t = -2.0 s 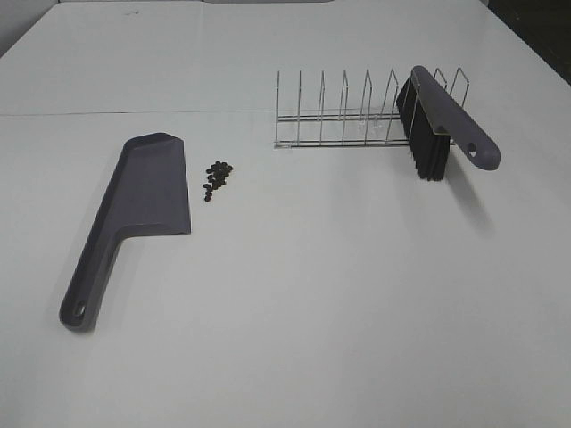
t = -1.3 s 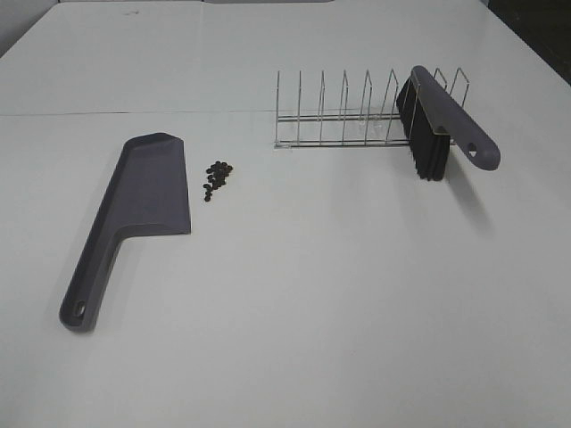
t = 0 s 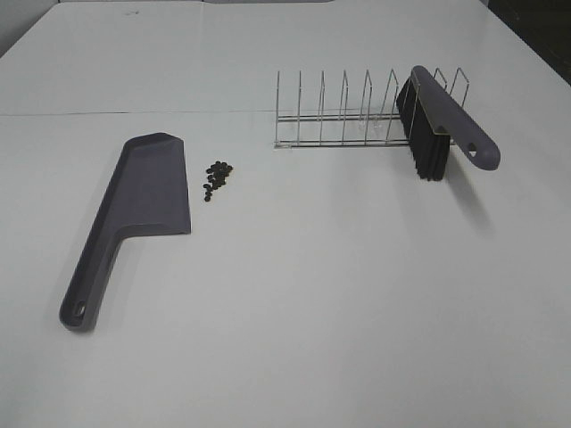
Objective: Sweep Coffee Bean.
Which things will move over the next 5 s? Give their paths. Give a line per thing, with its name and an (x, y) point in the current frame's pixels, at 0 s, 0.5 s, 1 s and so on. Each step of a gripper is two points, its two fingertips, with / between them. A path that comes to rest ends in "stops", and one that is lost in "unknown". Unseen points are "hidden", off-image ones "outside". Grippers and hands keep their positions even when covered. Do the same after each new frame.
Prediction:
left gripper: outside outside outside outside outside outside outside (0, 236)/(60, 232) (20, 252)/(83, 248) (51, 277)/(119, 273) (79, 276)/(108, 278)

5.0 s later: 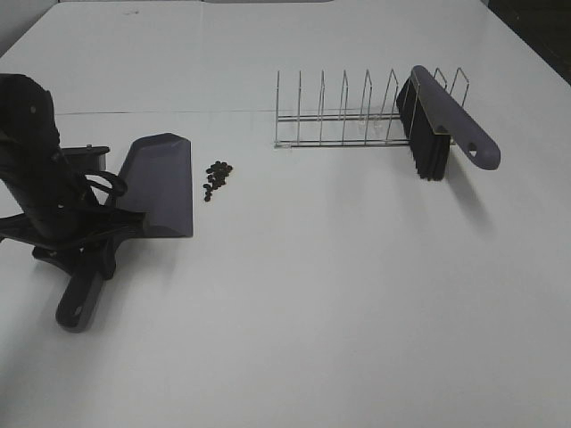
grey dustpan: (135, 217) (121, 184) (117, 185) (115, 191) (115, 192) (115, 193) (116, 194) (116, 195) (116, 195) (117, 196) (125, 224)
grey brush with black bristles: (440, 124) (440, 124) (440, 124) (440, 124) (440, 124) (440, 124) (440, 124) (443, 124) (452, 106) (475, 24) (430, 65)
left gripper: (79, 276)/(108, 278) (63, 240)/(94, 242) (57, 235)/(89, 237) (53, 234)/(84, 237) (53, 235)/(84, 237) (54, 236)/(85, 238) (54, 238)/(86, 241) (54, 239)/(87, 242) (54, 239)/(87, 242) (55, 241)/(87, 244) (64, 279)/(95, 282)
right gripper: outside outside outside outside outside (446, 50)/(490, 52) (428, 92)/(465, 93) (424, 113)/(453, 111) (432, 101)/(459, 96) (440, 10)/(479, 3) (394, 59)/(434, 50)

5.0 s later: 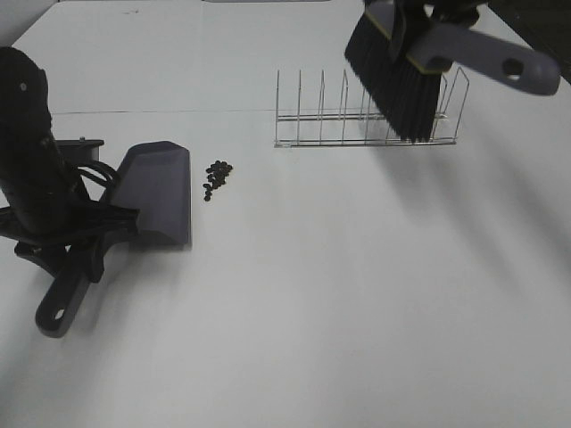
grey dustpan: (125, 224) (129, 232) (132, 234) (133, 233) stops
grey brush with black bristles: (430, 65) (372, 147) (307, 182) (246, 193) (198, 200) (225, 152) (357, 50) (487, 48) (502, 121) (479, 136) (472, 161)
dark coffee beans: (217, 177) (217, 177) (217, 177) (199, 184) (148, 205) (133, 210) stops
left gripper: (64, 279)/(95, 282) (70, 294)/(100, 297) (73, 299)/(103, 301) (74, 298)/(105, 300) (76, 297)/(106, 300) stops
right gripper: (394, 59)/(434, 50) (343, 146)/(375, 139) (279, 183)/(307, 177) (217, 192)/(246, 184) (171, 191)/(205, 183) (193, 144)/(226, 135) (325, 38)/(361, 32) (457, 40)/(493, 34) (472, 114)/(506, 106) (450, 127)/(483, 121) (443, 154)/(473, 148)

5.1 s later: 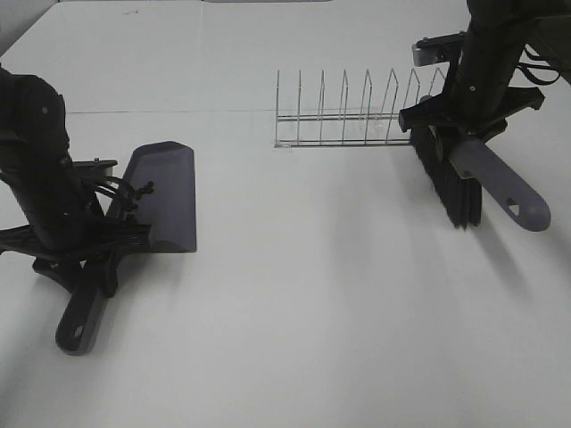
grey dustpan: (136, 229) (137, 229) (137, 229) (137, 229) (155, 217) (186, 200) (190, 206) (193, 213) stops
grey brush with black bristles: (470, 168) (460, 150) (453, 129) (446, 129) (441, 129) stops
dark coffee beans: (133, 209) (133, 209) (133, 209) (133, 209) (149, 199) (177, 186) (180, 194) (184, 201) stops
left gripper: (79, 294)/(110, 297) (79, 294)/(111, 297) (79, 294)/(111, 297) (79, 294)/(111, 297) (98, 282)/(129, 284) (128, 257)/(163, 257) (122, 243)/(172, 240) (116, 228)/(181, 223) outside outside outside
right gripper: (441, 160)/(470, 155) (435, 140)/(465, 136) (433, 120)/(463, 116) (423, 118)/(465, 114) (415, 98)/(484, 95) (418, 82)/(489, 79) (420, 89)/(493, 85) (422, 96)/(498, 91) (450, 119)/(526, 116) (481, 143)/(557, 141) outside

